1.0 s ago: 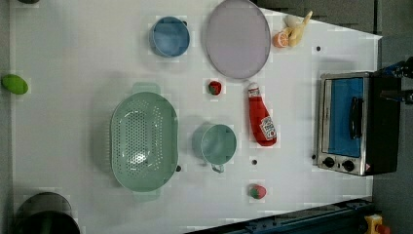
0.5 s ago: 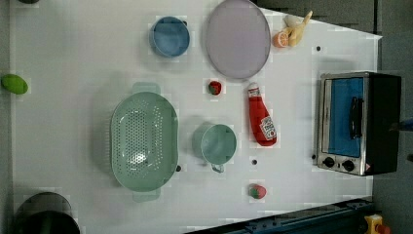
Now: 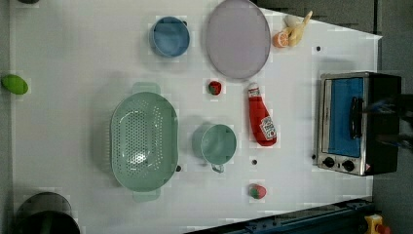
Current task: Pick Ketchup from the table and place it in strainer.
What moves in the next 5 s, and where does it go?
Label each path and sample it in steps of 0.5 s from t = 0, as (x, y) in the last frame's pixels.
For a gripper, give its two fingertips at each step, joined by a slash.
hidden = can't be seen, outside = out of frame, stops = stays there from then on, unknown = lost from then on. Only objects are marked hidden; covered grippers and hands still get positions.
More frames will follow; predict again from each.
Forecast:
red ketchup bottle: (261, 118) (261, 118) (261, 118) (261, 118) (261, 118) (267, 117) (302, 118) (324, 120) (297, 123) (230, 130) (178, 141)
black robot gripper: (363, 110)/(377, 138) (294, 122)/(318, 131) (283, 118)/(307, 118) (268, 120)/(289, 120) (252, 128)/(269, 128) (256, 129)/(271, 129) (290, 132)/(306, 133) (308, 137)/(327, 139) (281, 142)/(301, 145) (214, 148)/(233, 152) (161, 158)/(181, 160)

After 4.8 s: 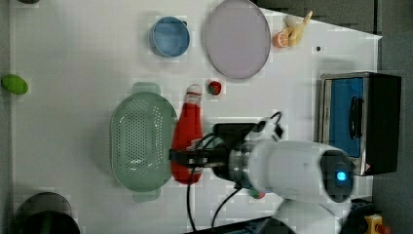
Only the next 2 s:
red ketchup bottle: (188, 138) (163, 145) (145, 148) (141, 147) (140, 147)
black robot gripper: (170, 155)/(190, 158) (147, 161)/(167, 163) (141, 158)/(164, 160) (181, 134)/(209, 143) (215, 115)/(246, 132)

